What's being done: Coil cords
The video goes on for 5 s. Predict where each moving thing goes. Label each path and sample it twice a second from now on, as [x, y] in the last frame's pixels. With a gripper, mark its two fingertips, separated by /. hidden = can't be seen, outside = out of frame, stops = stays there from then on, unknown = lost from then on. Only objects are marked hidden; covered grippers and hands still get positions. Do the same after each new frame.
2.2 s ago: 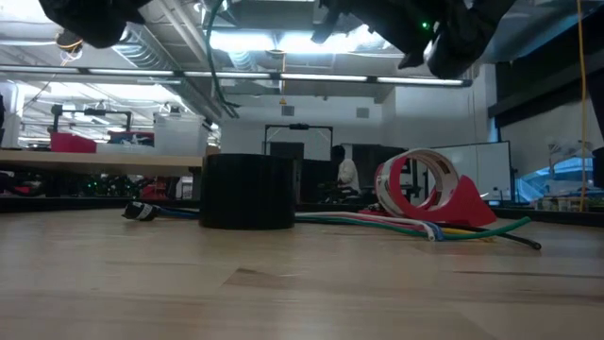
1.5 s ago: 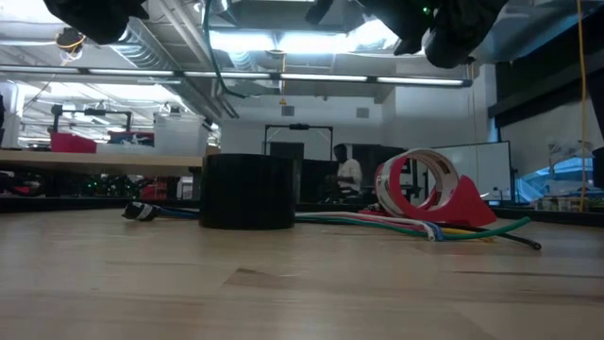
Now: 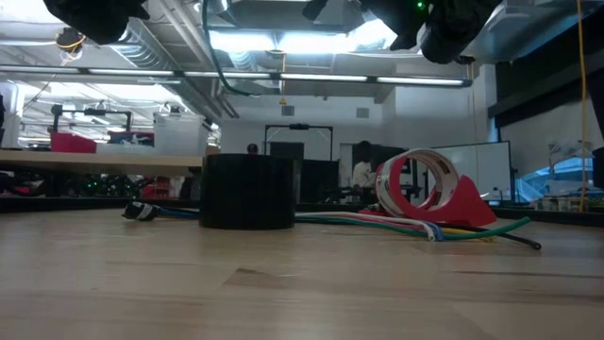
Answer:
green cord: [205, 40] [204, 41] [204, 42] [204, 43] [203, 46] [203, 47] [202, 48] [183, 52] [158, 64] [163, 60] [167, 57]

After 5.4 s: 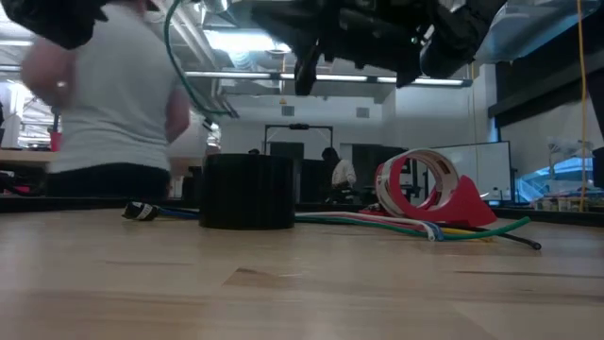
green cord: [171, 55] [170, 51] [171, 49] [172, 48] [179, 47] [194, 47] [210, 47] [209, 45] [208, 42] [208, 40] [211, 45]
robot's right gripper: [256, 9]/[255, 16] [253, 54]/[253, 61] [257, 54]/[256, 63] [253, 81]/[257, 102] [254, 83]/[257, 104] [254, 82]/[257, 103] [254, 83]/[257, 105] [254, 83]/[257, 105] [253, 75]/[256, 98] [253, 78]/[256, 100] [253, 81]/[256, 96]

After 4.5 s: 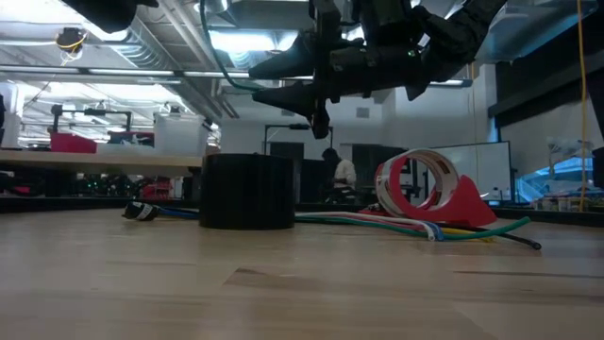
green cord: [208, 40] [211, 45] [215, 50] [222, 58] [240, 78] [258, 98] [257, 113] [256, 128] [255, 144] [251, 142] [250, 138]
black spool with white labels: hidden hidden hidden hidden hidden [272, 26] [262, 51] [252, 76] [242, 100] [236, 115] [234, 127]
robot's left gripper: outside outside outside outside outside [259, 12]/[259, 12] [248, 69]/[248, 69] [237, 71]/[237, 71] [232, 85]/[232, 85] [228, 98]/[228, 98] [227, 112]/[227, 112]
robot's right gripper: [253, 78]/[256, 100] [253, 81]/[256, 96] [254, 85]/[255, 87] [279, 103]/[279, 103] [300, 96]/[300, 96] [313, 110]/[313, 111] [308, 88]/[308, 88] [315, 97]/[315, 97] [311, 87]/[311, 88] [305, 73]/[305, 73] [294, 51]/[294, 52]

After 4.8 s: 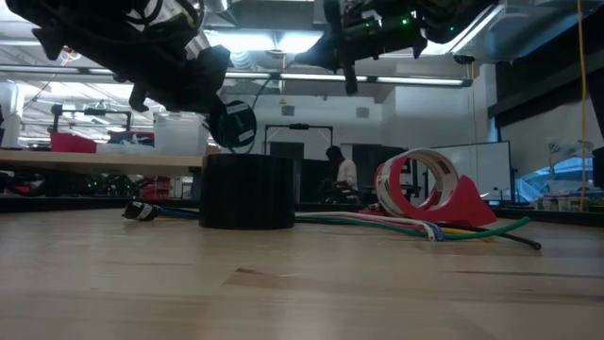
green cord: [249, 142] [251, 132] [249, 138] [247, 143] [242, 147] [238, 149] [236, 151] [232, 153] [233, 154] [236, 154] [240, 155]
black spool with white labels: [233, 125] [235, 130] [237, 125] [239, 119] [237, 122] [232, 130] [227, 132] [221, 138] [218, 137] [218, 139] [219, 143]
robot's left gripper: [223, 109]/[223, 109] [226, 115]/[226, 115] [227, 119]/[227, 119] [229, 104]/[229, 104] [229, 105]/[229, 105] [221, 115]/[221, 115] [221, 114]/[221, 114] [210, 126]/[210, 126] [206, 120]/[206, 120] [209, 123]/[209, 123] [209, 127]/[209, 127]
robot's right gripper: [298, 60]/[298, 60] [287, 41]/[287, 41] [284, 38]/[285, 38] [292, 85]/[292, 85] [293, 82]/[293, 83] [296, 89]/[296, 89] stops

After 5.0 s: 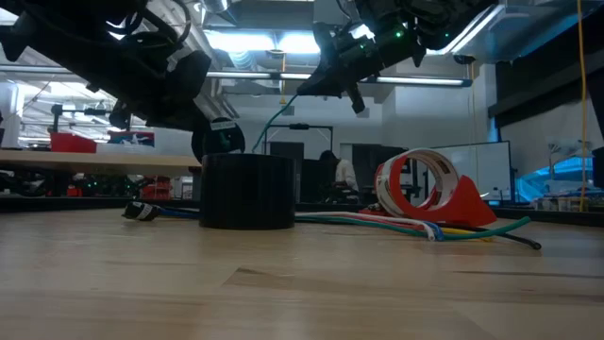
green cord: [240, 155] [245, 149] [246, 137] [246, 123] [247, 121] [250, 125] [252, 129] [258, 128] [255, 136] [251, 144] [249, 144]
black spool with white labels: [219, 143] [225, 149] [236, 144] [247, 136] [253, 130] [255, 125] [256, 120] [260, 111] [255, 123] [248, 139] [245, 145]
robot's left gripper: [209, 127]/[209, 127] [213, 140]/[213, 140] [227, 136]/[227, 136] [235, 134]/[235, 134] [244, 121]/[244, 121] [242, 118]/[242, 118] [247, 108]/[247, 108] [250, 99]/[250, 99] [248, 104]/[248, 104] [240, 126]/[240, 126] [235, 136]/[235, 136]
robot's right gripper: [300, 92]/[300, 92] [292, 73]/[292, 74] [284, 48]/[284, 49] [273, 27]/[273, 28] [264, 42]/[265, 42] [270, 70]/[271, 70] [271, 119]/[271, 120] [287, 144]/[288, 144] [293, 148]/[293, 148] [290, 145]/[290, 145] [272, 118]/[273, 119]

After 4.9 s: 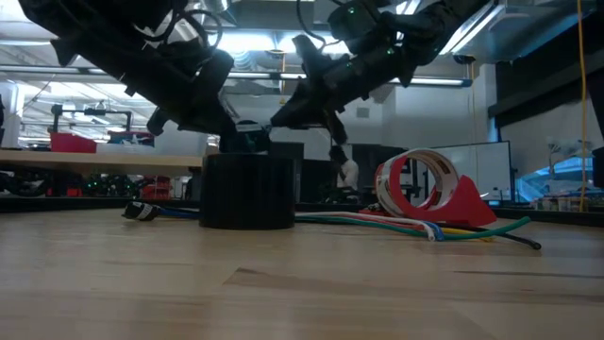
green cord: [249, 144] [248, 144] [253, 139] [258, 136] [262, 135] [266, 134] [266, 133] [267, 134] [269, 136] [268, 143] [265, 158]
black spool with white labels: [245, 144] [244, 145] [253, 140] [260, 135] [265, 134] [269, 132] [270, 129] [270, 130] [270, 131] [268, 139] [263, 156]
robot's left gripper: [238, 132]/[238, 132] [235, 137]/[235, 137] [246, 126]/[246, 126] [252, 122]/[252, 122] [255, 129]/[255, 129] [257, 124]/[257, 124] [257, 119]/[257, 119] [257, 121]/[257, 121] [258, 125]/[258, 125] [258, 126]/[258, 126] [252, 149]/[252, 149]
robot's right gripper: [275, 123]/[275, 123] [269, 111]/[269, 112] [265, 104]/[265, 105] [262, 101]/[263, 101] [261, 101]/[261, 101] [262, 103]/[262, 103] [258, 106]/[258, 106] [266, 137]/[266, 137] [287, 163]/[288, 163] [304, 177]/[305, 177] [323, 196]/[323, 197]

